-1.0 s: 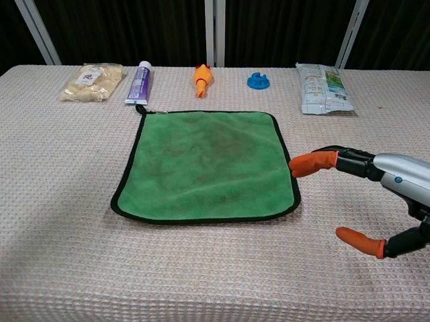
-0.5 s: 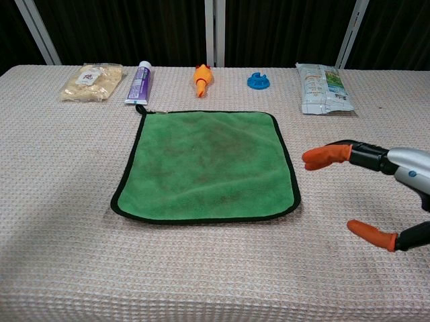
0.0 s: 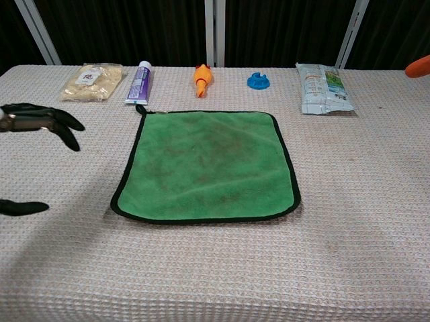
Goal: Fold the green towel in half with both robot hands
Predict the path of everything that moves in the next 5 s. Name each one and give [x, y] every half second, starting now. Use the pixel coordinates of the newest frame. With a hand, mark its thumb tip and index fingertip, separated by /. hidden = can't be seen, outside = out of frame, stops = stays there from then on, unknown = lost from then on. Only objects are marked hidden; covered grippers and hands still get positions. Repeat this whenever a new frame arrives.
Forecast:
green and gray towel: [208, 166] [208, 166] [209, 167] [211, 169] [209, 168] [206, 170] [198, 177] [197, 173] [193, 167] [192, 160] [196, 158]
left robot hand: [48, 207]/[78, 150] [118, 229]/[141, 189] [133, 215]/[137, 202] [141, 213]/[138, 205] [139, 211]/[137, 203] [130, 210]/[128, 202] [96, 209]/[93, 201] [103, 176]/[101, 168] [110, 143]/[113, 134] [110, 134]/[118, 127] [116, 133]/[127, 127]
right robot hand: [429, 138]/[406, 72] [429, 144]/[421, 78] [420, 163]/[386, 112] [367, 198]/[341, 181] [311, 213]/[292, 197] [296, 216]/[290, 213] [302, 224]/[295, 221] [292, 187]/[286, 182] [275, 149]/[270, 143] [265, 134]/[262, 129] [262, 135]/[259, 131]

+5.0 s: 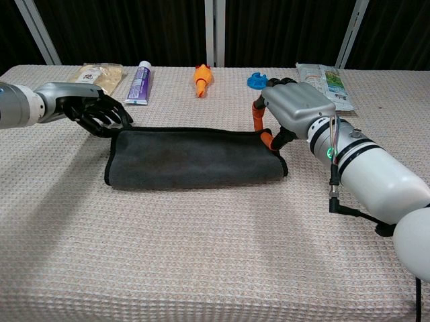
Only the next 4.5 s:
green and gray towel: [196, 158] [197, 157] [197, 157] [197, 157] [197, 157] [197, 157] [208, 155] [220, 152] [197, 157] [191, 157]
left robot hand: [116, 133]/[127, 127] [92, 113]/[89, 92] [42, 116]/[42, 85] [14, 126]/[17, 91] [1, 125]/[5, 92] [0, 123]/[1, 90] outside outside outside outside
right robot hand: [262, 135]/[259, 131] [265, 140]/[258, 104] [284, 141]/[258, 106] [296, 156]/[270, 137] [283, 158]/[257, 139] [275, 154]/[261, 148] [286, 134]/[273, 131] [267, 111]/[253, 113] [183, 132]/[173, 132] [163, 139]/[154, 138]

